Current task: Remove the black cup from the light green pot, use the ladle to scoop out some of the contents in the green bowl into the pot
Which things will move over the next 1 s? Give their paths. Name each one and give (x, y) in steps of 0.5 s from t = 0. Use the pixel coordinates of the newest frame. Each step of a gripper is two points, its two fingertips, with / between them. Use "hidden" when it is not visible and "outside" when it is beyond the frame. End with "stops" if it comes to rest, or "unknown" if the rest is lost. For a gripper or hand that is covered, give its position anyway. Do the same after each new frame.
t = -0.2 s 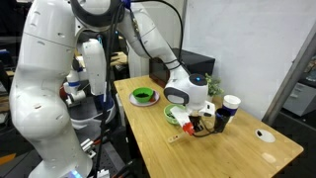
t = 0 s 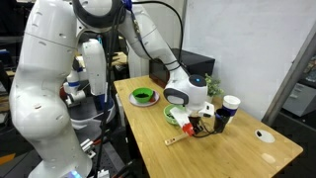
gripper: (194, 134)/(189, 128) (194, 129)/(183, 120) (185, 116)/(173, 110)

